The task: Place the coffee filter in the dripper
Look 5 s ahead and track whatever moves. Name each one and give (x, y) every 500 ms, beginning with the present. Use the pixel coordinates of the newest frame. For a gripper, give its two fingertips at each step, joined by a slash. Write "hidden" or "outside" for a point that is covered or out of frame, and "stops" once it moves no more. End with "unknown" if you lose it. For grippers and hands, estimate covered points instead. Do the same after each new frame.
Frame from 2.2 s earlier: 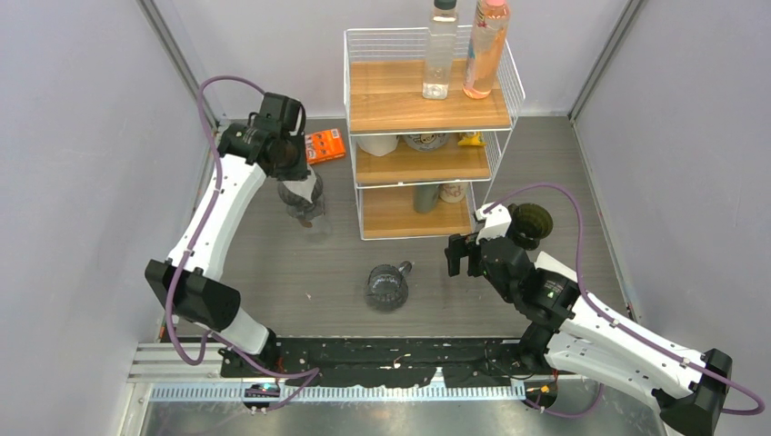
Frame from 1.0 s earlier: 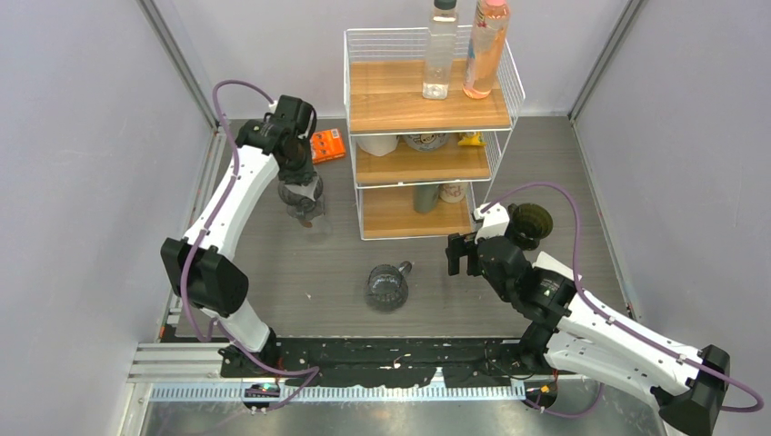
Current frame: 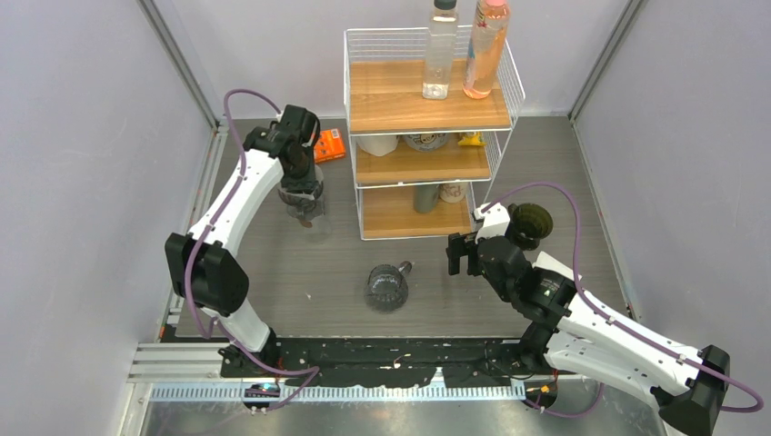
robot's left gripper: (302, 192)/(307, 191) (300, 196)/(310, 196) (297, 196)/(314, 195) (292, 193)/(316, 192) (298, 196)/(310, 195) (299, 200)/(311, 199) (300, 199)/(311, 199) (298, 195)/(311, 194) (291, 185)/(311, 184) (254, 186)/(294, 178) (275, 245)/(307, 239)
robot's right gripper: (448, 249)/(484, 240) (449, 250)/(484, 241) (449, 250)/(484, 241) (449, 250)/(484, 242) (449, 250)/(484, 242) (448, 250)/(484, 242) (448, 251)/(483, 242) (448, 251)/(483, 242) (448, 251)/(483, 242) (451, 249)/(486, 241) (462, 250)/(499, 247)

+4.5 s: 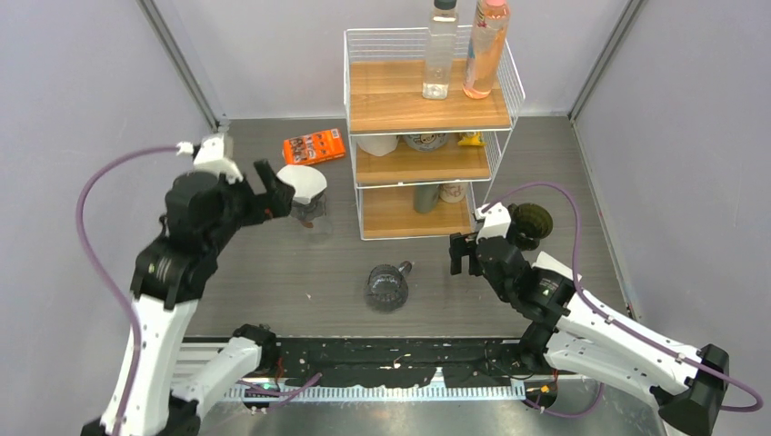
dark green dripper: (529, 224) (529, 224) (529, 224) (530, 222) (531, 218) (529, 214) (521, 215) (483, 244) (445, 274) (388, 271) (382, 268)
robot's left gripper: (254, 194)/(294, 186) (280, 249)/(312, 243) (290, 259)/(320, 252) (286, 260)/(316, 253) (290, 258)/(319, 252) (290, 257)/(319, 251) (291, 258)/(320, 252) (299, 258)/(326, 254) stops
robot's right gripper: (452, 249)/(487, 241) (464, 250)/(501, 247) (492, 240)/(528, 251) (521, 234)/(552, 254) (533, 216)/(562, 238) (537, 211)/(563, 232) (543, 216)/(546, 218) (517, 245)/(520, 247) (458, 267)/(461, 267) (399, 260)/(401, 259) (393, 256)/(396, 255)

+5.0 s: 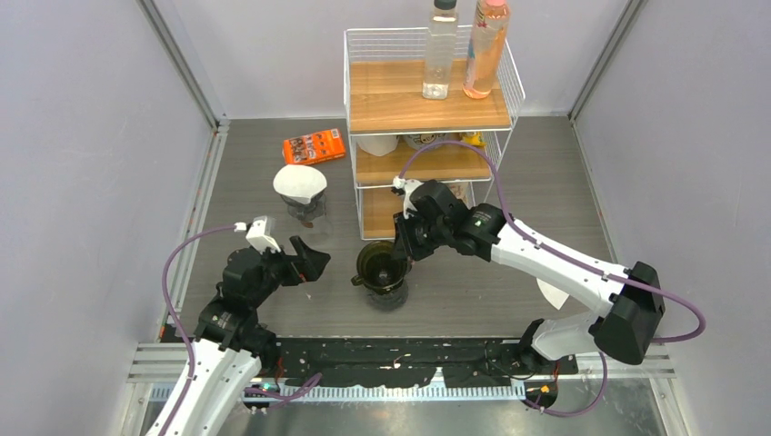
white paper coffee filter: (555, 278) (555, 278) (555, 278) (555, 278) (555, 278) (555, 278) (555, 278) (552, 274) (542, 266) (504, 258) (469, 262)
robot's left gripper: (300, 258)/(327, 254) (300, 258)/(327, 254) (300, 258)/(327, 254) (300, 258)/(327, 254) (299, 258)/(327, 254) (299, 258)/(327, 254) (299, 259)/(327, 254) (299, 259)/(327, 255) (299, 259)/(327, 255) (298, 260)/(326, 255) (318, 259)/(341, 261)
robot's right gripper: (394, 256)/(396, 255) (394, 259)/(397, 258) (391, 261)/(400, 257) (387, 259)/(409, 250) (439, 227)/(474, 227) (536, 248)/(567, 272) (549, 263)/(574, 289) (549, 261)/(566, 279) (545, 262)/(549, 267) (506, 256)/(510, 258) (467, 261)/(471, 260)

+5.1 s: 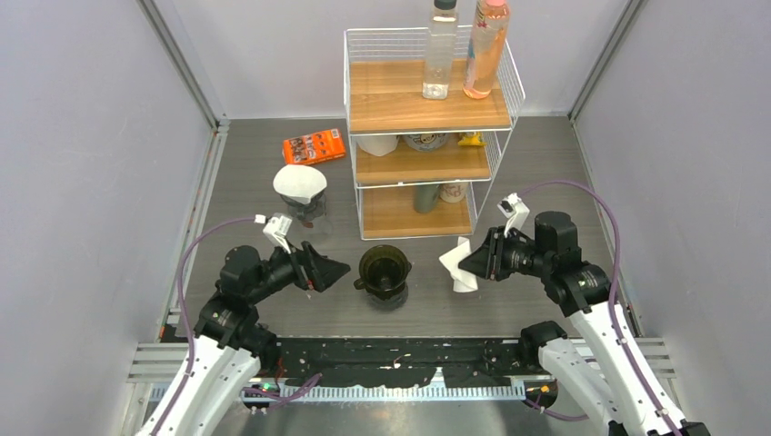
white paper coffee filter: (459, 265) (437, 266) (431, 260) (425, 253) (416, 238) (411, 213) (430, 211) (445, 211) (440, 203) (438, 207) (437, 212)
robot's left gripper: (329, 259)/(349, 265) (380, 254)/(394, 272) (402, 259)/(414, 272) (414, 263)/(414, 263) (407, 250)/(407, 250) (406, 217)/(407, 217) (427, 225)/(427, 225) (432, 233)/(433, 233) (425, 223)/(425, 223) stops
robot's right gripper: (460, 264)/(463, 263) (437, 266)/(440, 264) (425, 262)/(427, 260) (422, 260)/(425, 258) (428, 250)/(450, 243) (434, 240)/(445, 248) (446, 216)/(441, 226) (454, 206)/(448, 216) (453, 201)/(450, 206) (443, 205)/(442, 210) (441, 207)/(443, 210)

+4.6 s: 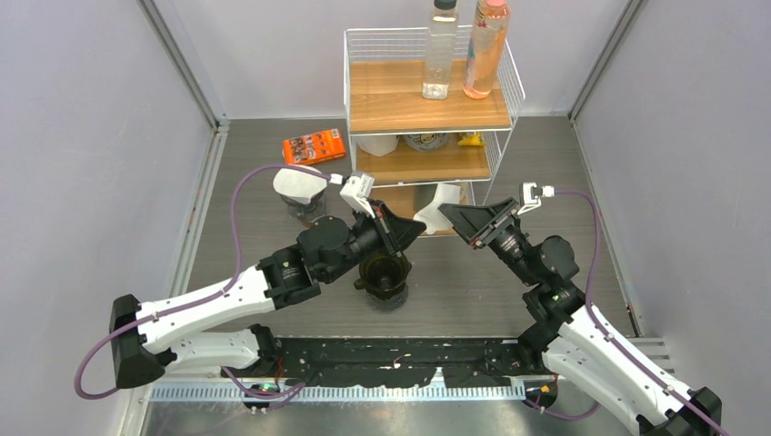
white paper coffee filter: (438, 210) (436, 214) (434, 217) (433, 229) (422, 248) (426, 256) (437, 265) (448, 273) (448, 273) (447, 273) (450, 267)
robot's left gripper: (423, 223)/(423, 223) (423, 229)/(424, 229) (423, 229)/(423, 229) (396, 231)/(424, 241) (401, 234)/(420, 250) (418, 251)/(428, 265) (413, 254)/(423, 268) (358, 232)/(387, 244) (325, 247)/(357, 255) (319, 248)/(352, 254) (318, 248)/(351, 254)
robot's right gripper: (442, 205)/(442, 210) (442, 208)/(444, 211) (440, 211)/(441, 212) (440, 215)/(442, 215) (423, 233)/(424, 232) (424, 235)/(426, 234) (427, 234)/(429, 233) (452, 238)/(481, 242) (458, 266)/(485, 270) (456, 268)/(471, 271) (465, 266)/(465, 266)

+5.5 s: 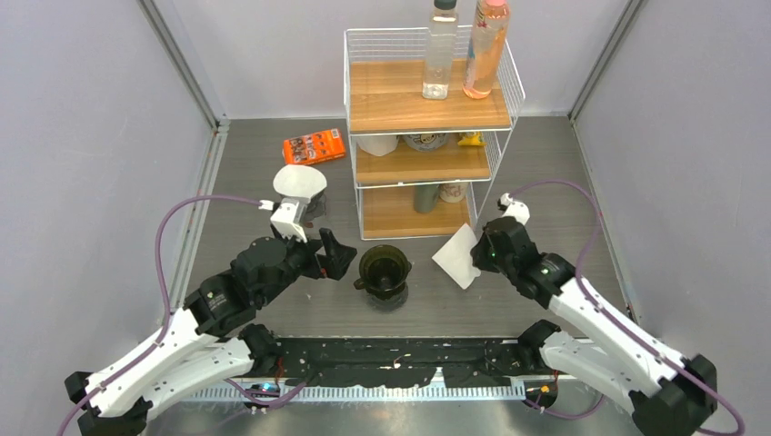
white paper coffee filter: (458, 257) (451, 242) (438, 243) (436, 239) (440, 235) (441, 234) (441, 234) (440, 233) (440, 233) (441, 237) (441, 241)
robot's left gripper: (323, 242)/(356, 249) (374, 227)/(401, 245) (407, 242)/(419, 260) (413, 251)/(414, 251) (416, 253)/(416, 254) (419, 251)/(419, 251) (420, 247)/(420, 247) (415, 239)/(415, 240) (413, 242)/(413, 242) (414, 244)/(414, 244) (418, 246)/(418, 247)
robot's right gripper: (473, 252)/(474, 252) (463, 238)/(464, 238) (455, 241)/(455, 241) (448, 242)/(450, 238) (435, 252)/(441, 238) (428, 266)/(429, 239) (425, 263)/(421, 238) (426, 248)/(436, 227) (456, 233)/(481, 212) (467, 221)/(499, 210) (467, 232)/(499, 216)

